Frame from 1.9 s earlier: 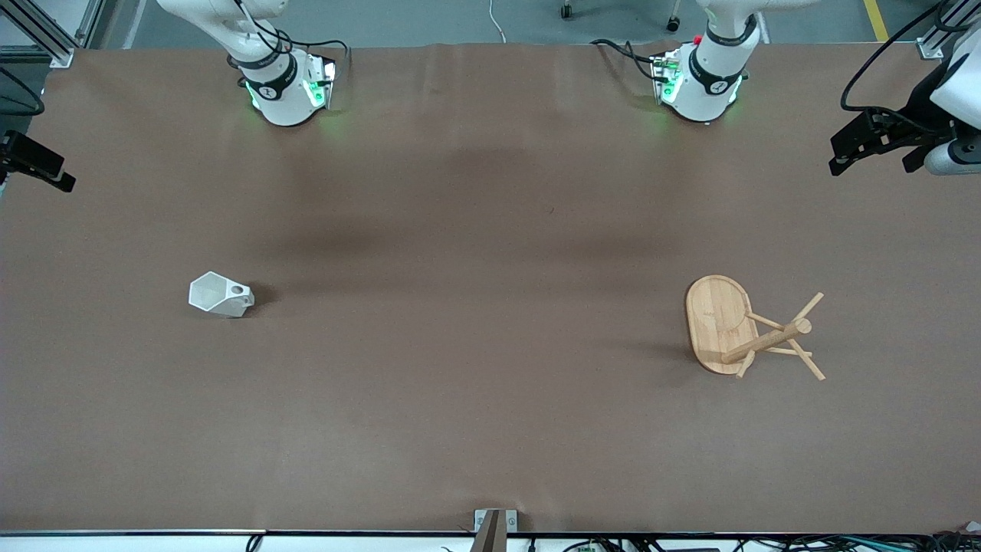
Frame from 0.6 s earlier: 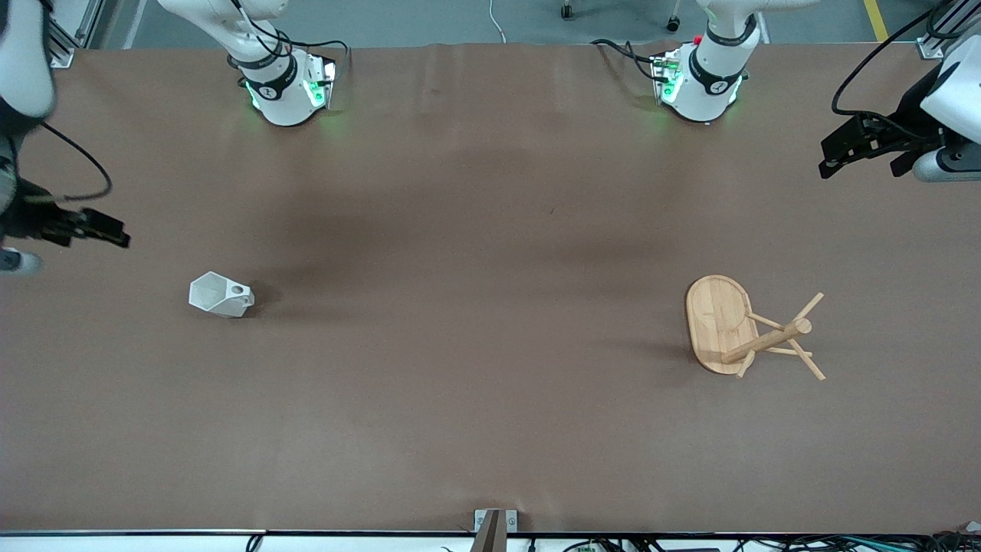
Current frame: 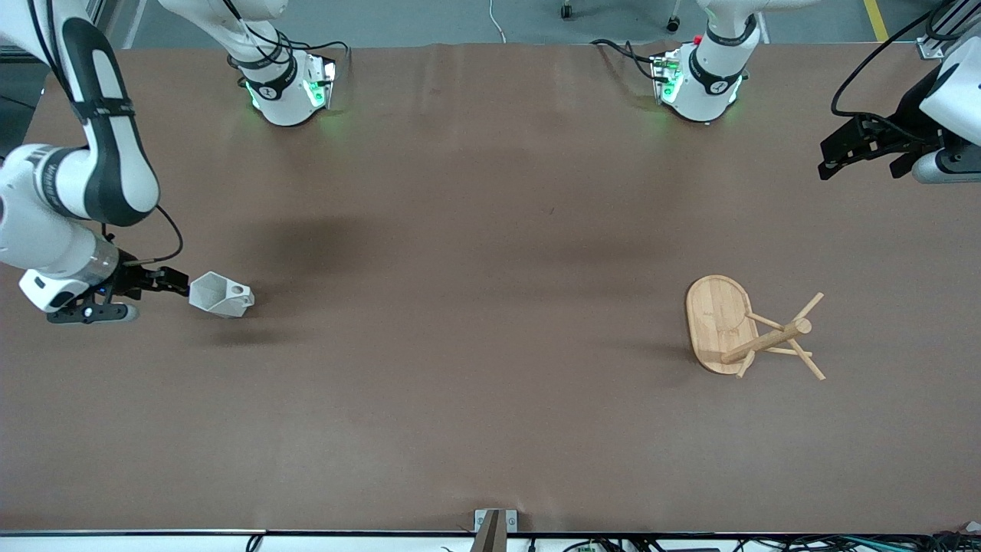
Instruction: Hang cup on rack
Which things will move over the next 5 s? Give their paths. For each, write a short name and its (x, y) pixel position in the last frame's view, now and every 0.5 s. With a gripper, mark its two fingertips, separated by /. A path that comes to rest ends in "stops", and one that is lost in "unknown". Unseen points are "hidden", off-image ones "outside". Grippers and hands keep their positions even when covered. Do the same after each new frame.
white faceted cup: (221, 294) (221, 294) (221, 294) (217, 296) (302, 278) (406, 245) (476, 205) (502, 186) (506, 179) stops
robot's left gripper: (823, 174)/(889, 173) (825, 174)/(890, 173) (822, 174)/(888, 173) (809, 172)/(874, 173) (771, 164)/(837, 170) (630, 129)/(686, 156) (544, 121)/(589, 164) (521, 137)/(553, 183) (522, 140)/(548, 188) (514, 143)/(539, 191) (516, 151)/(535, 192)
robot's right gripper: (139, 295)/(184, 292) (177, 303)/(212, 299) (196, 303)/(206, 301) (195, 302)/(197, 301) (260, 296)/(262, 295) (404, 255)/(406, 254) (471, 215)/(471, 213) (492, 203)/(493, 202) (497, 198)/(498, 196) (505, 185)/(507, 184) (503, 186)/(504, 185)

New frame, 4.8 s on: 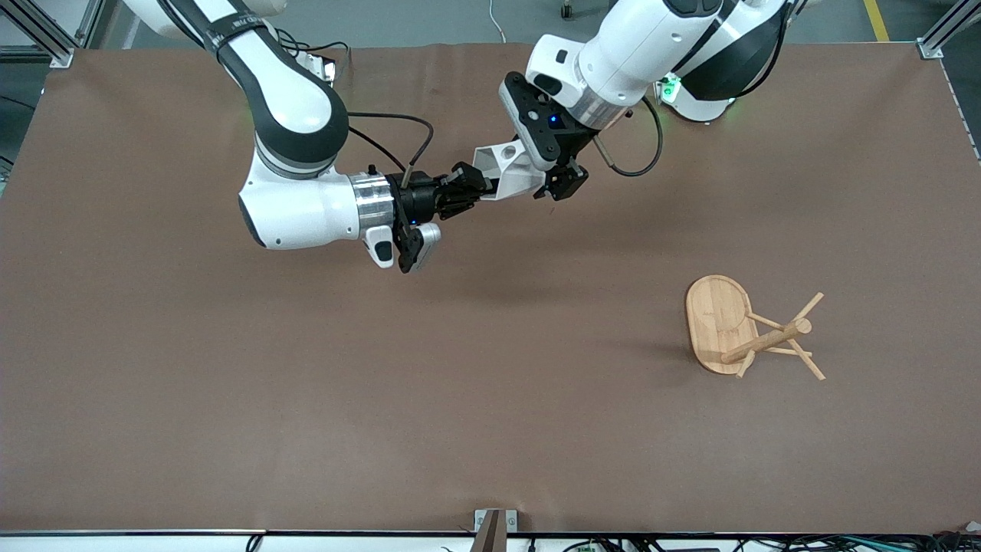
white faceted cup: (509, 170) (507, 175) (505, 179) (540, 207) (601, 251) (649, 288) (683, 307) (705, 316) (720, 316) (731, 316) (737, 317)
robot's left gripper: (516, 147)/(538, 194) (516, 154)/(533, 191) (513, 157)/(530, 194) (528, 174)/(551, 210) (599, 218)/(632, 243) (639, 261)/(672, 280) (671, 284)/(704, 299) (694, 290)/(728, 303) (705, 289)/(740, 304) (720, 289)/(754, 304) (724, 290)/(758, 304)
robot's right gripper: (504, 185)/(505, 184) (503, 187)/(504, 186) (480, 198)/(494, 178) (356, 265)/(390, 244) (162, 300)/(212, 289) (53, 199)/(111, 199) (6, 165)/(72, 169) stops

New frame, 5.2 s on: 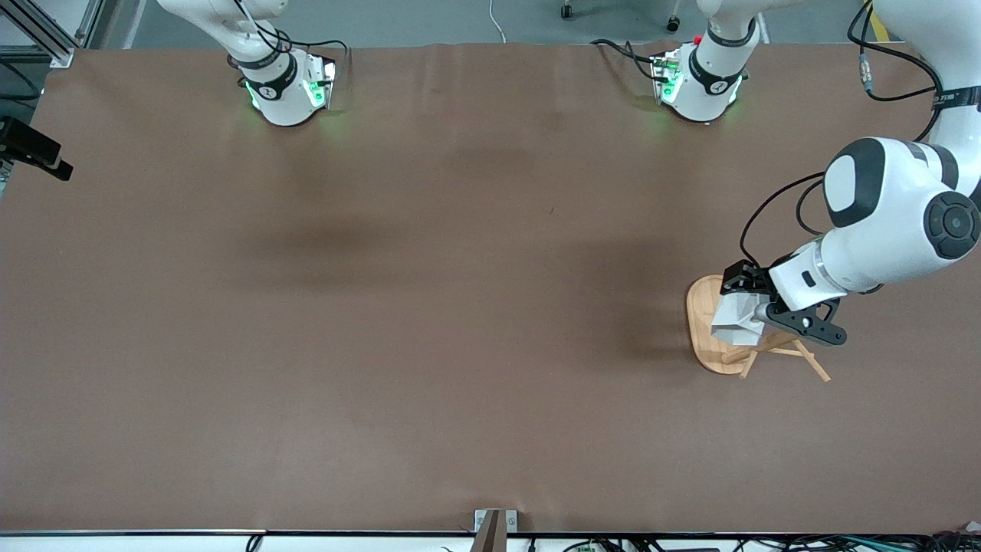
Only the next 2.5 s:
white faceted cup: (739, 317) (740, 320) (744, 325) (749, 331) stops
robot's left gripper: (725, 290)/(759, 304) (724, 292)/(757, 305) (730, 295)/(767, 308) (749, 297)/(795, 311) (772, 252)/(828, 259) (809, 196)/(872, 200)
robot's right gripper: (2, 169)/(67, 174) (2, 170)/(67, 175) (1, 170)/(67, 175) (1, 170)/(67, 175) (2, 170)/(67, 175) outside/(55, 188)

